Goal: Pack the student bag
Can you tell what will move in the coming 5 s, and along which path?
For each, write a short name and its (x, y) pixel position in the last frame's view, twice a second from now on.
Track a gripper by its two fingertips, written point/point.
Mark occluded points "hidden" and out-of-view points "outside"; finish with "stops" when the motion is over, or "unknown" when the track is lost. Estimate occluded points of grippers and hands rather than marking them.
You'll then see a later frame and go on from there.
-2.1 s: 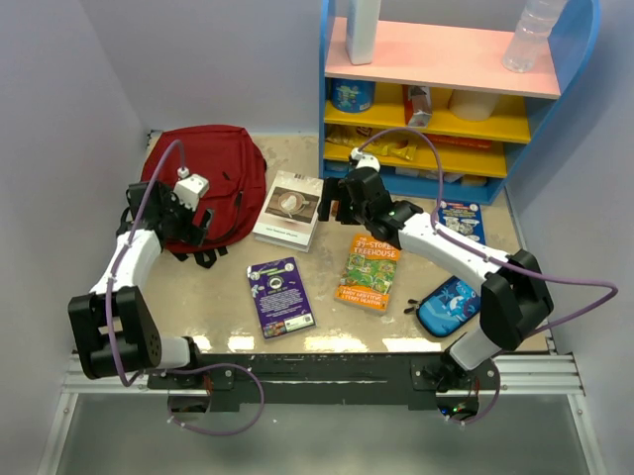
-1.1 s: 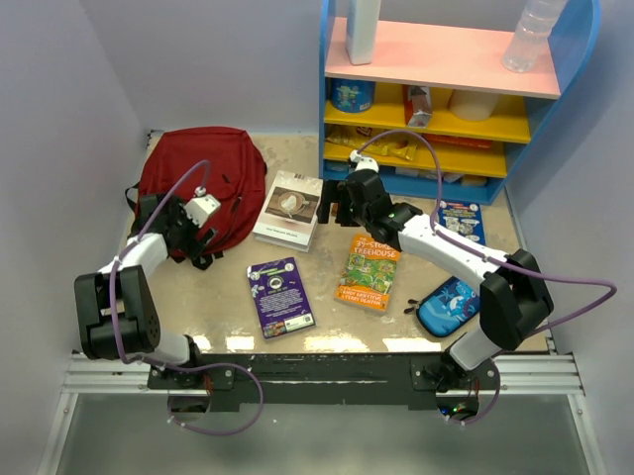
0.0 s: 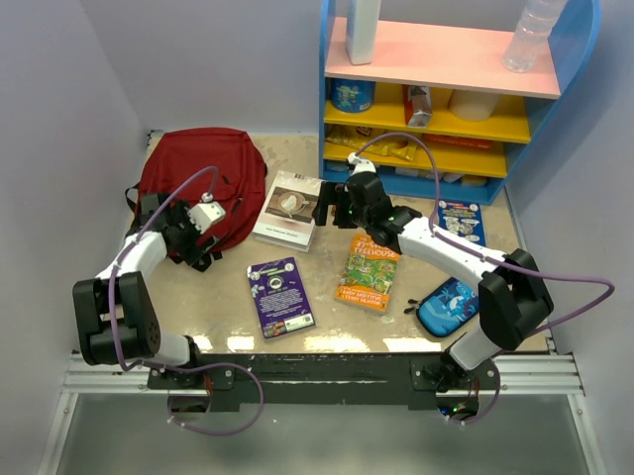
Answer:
red backpack: (202, 191) (199, 186) (216, 188) (238, 197) (249, 216) (253, 222) (253, 222) (246, 226) (237, 234) (230, 241) (223, 249)
white book with coffee cup cover: (289, 211) (289, 211) (291, 215) (295, 220) (300, 221) stops
robot's left gripper: (180, 227)/(200, 251) (184, 243)/(184, 244) (173, 194)/(173, 194) (217, 236)/(221, 246) (235, 223)/(241, 237) (219, 151)/(233, 163) (231, 138)/(244, 153) (238, 170)/(238, 170) (184, 205)/(184, 205) (167, 216)/(171, 221) (231, 225)/(232, 232)
robot's right gripper: (314, 214)/(344, 214) (314, 216)/(344, 216) (314, 220)/(343, 220) (306, 220)/(334, 220) (298, 220)/(325, 222) (290, 192)/(317, 195) (295, 202)/(321, 204) (295, 198)/(321, 201) (292, 200)/(316, 202) (249, 213)/(272, 211) (282, 240)/(306, 237)

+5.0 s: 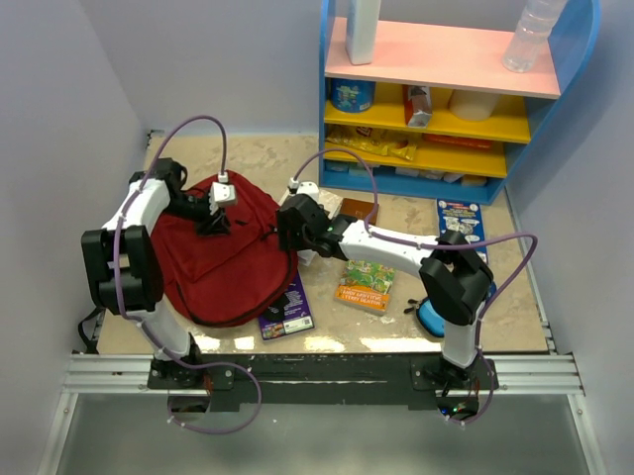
robot's left gripper: (231, 225)/(231, 231) (233, 218)/(231, 227) (240, 218)/(239, 228) (239, 230)/(239, 230) (233, 227)/(233, 227) (217, 236)/(217, 238) (239, 203)/(234, 232) (246, 212)/(240, 231) (248, 226)/(248, 227) (233, 227)/(233, 227) (215, 249)/(215, 249)
robot's right gripper: (282, 240)/(305, 236) (283, 241)/(298, 239) (281, 246)/(296, 243) (281, 246)/(294, 244) (287, 245)/(289, 244) (289, 243)/(289, 243) (288, 244)/(289, 244) (288, 245)/(289, 245) (289, 245)/(289, 245) (289, 244)/(289, 243) (288, 233)/(289, 233)

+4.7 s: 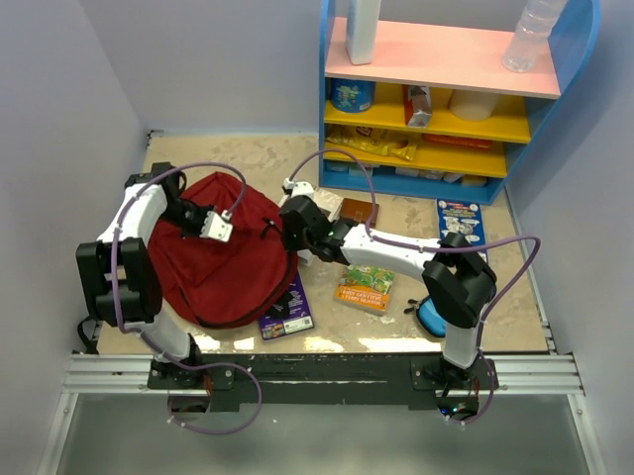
robot's left gripper: (216, 234)/(216, 234) (220, 239)/(220, 239) (223, 238)/(223, 238) (222, 238)/(222, 238) (222, 239)/(222, 239) (222, 239)/(222, 239) (220, 240)/(220, 240) (187, 260)/(187, 260) (192, 266)/(192, 266) stops
robot's right gripper: (285, 237)/(286, 236) (285, 227)/(307, 224) (249, 228)/(268, 221) (241, 236)/(256, 228) (241, 225)/(254, 217) (250, 231)/(251, 230) (258, 222)/(258, 222) (265, 215)/(266, 215) (246, 208)/(270, 204) (225, 227)/(252, 225) (241, 241)/(257, 240)

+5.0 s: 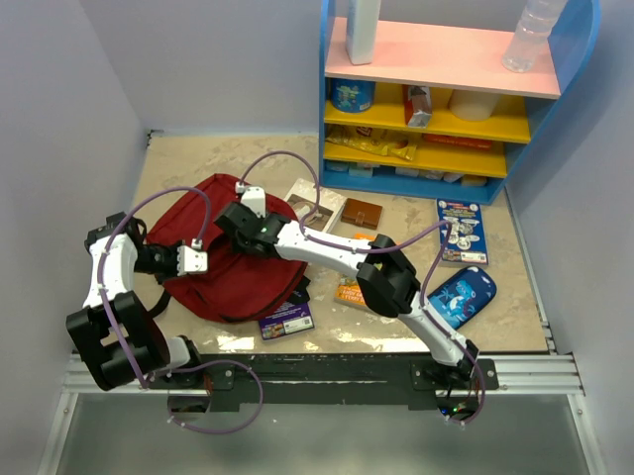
brown leather wallet: (362, 213) (362, 213) (362, 213) (362, 213) (362, 213) (362, 213) (362, 213) (361, 213) (359, 214) (363, 211) (332, 222)
robot's left gripper: (195, 270)/(195, 270) (195, 232)/(196, 249) (225, 233)/(225, 251) (222, 236)/(224, 252) (216, 236)/(216, 236) (216, 220)/(216, 220) stops
robot's right gripper: (241, 241)/(256, 240) (247, 247)/(255, 247) (247, 249)/(253, 249) (247, 250)/(253, 249) (249, 250)/(254, 250) (264, 226)/(281, 226) (361, 190)/(382, 200) (367, 208)/(386, 218) (373, 214)/(375, 215) (378, 208)/(378, 208) (355, 203)/(355, 204)

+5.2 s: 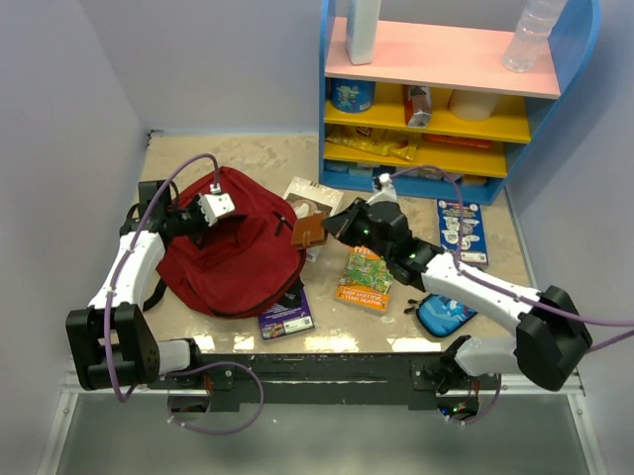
brown leather wallet: (309, 231) (249, 235) (230, 232) (224, 231) (222, 232) (223, 232) (222, 232) hidden hidden hidden hidden
robot's left gripper: (218, 221)/(218, 221) (218, 221)/(218, 221) (218, 223)/(218, 223) (218, 225)/(218, 225) (219, 226)/(219, 226) (220, 225)/(220, 225) (220, 225)/(220, 225) (219, 225)/(219, 225) (221, 225)/(221, 225) (224, 221)/(224, 222) (179, 182)/(193, 201)
robot's right gripper: (323, 222)/(323, 222) (260, 225)/(261, 225) (244, 223)/(245, 223) (223, 213)/(223, 214) (237, 237)/(243, 238) (238, 235)/(238, 235) (235, 236)/(235, 236) (221, 232)/(221, 232) (230, 240)/(245, 240) (209, 268)/(224, 256) (208, 256)/(224, 242)

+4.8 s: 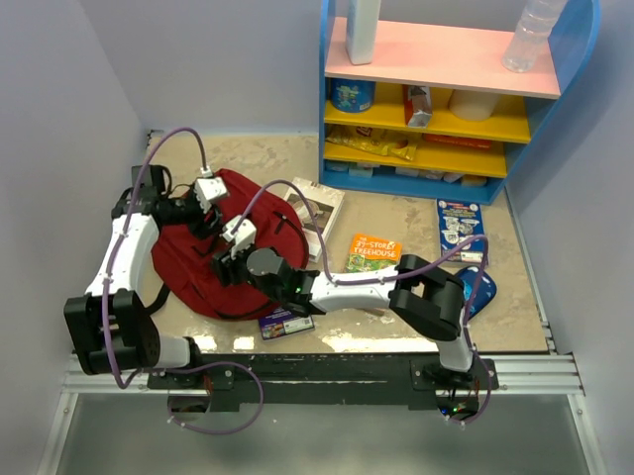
robot's left gripper: (217, 207)/(226, 225) (146, 195)/(163, 212) (147, 213)/(164, 231) (150, 216)/(167, 235) (165, 227)/(179, 248) (182, 237)/(192, 260) (195, 235)/(204, 261) (194, 226)/(208, 254) (203, 236)/(209, 251) (203, 241)/(205, 246) (202, 231)/(209, 256)
robot's right gripper: (209, 262)/(225, 249) (188, 250)/(203, 235) (196, 260)/(208, 246) (195, 260)/(203, 251) (200, 252)/(200, 252) (206, 230)/(206, 229) (200, 231)/(200, 231) (200, 232)/(201, 232) (199, 235)/(200, 235) (201, 237)/(201, 237) (211, 224)/(212, 224)

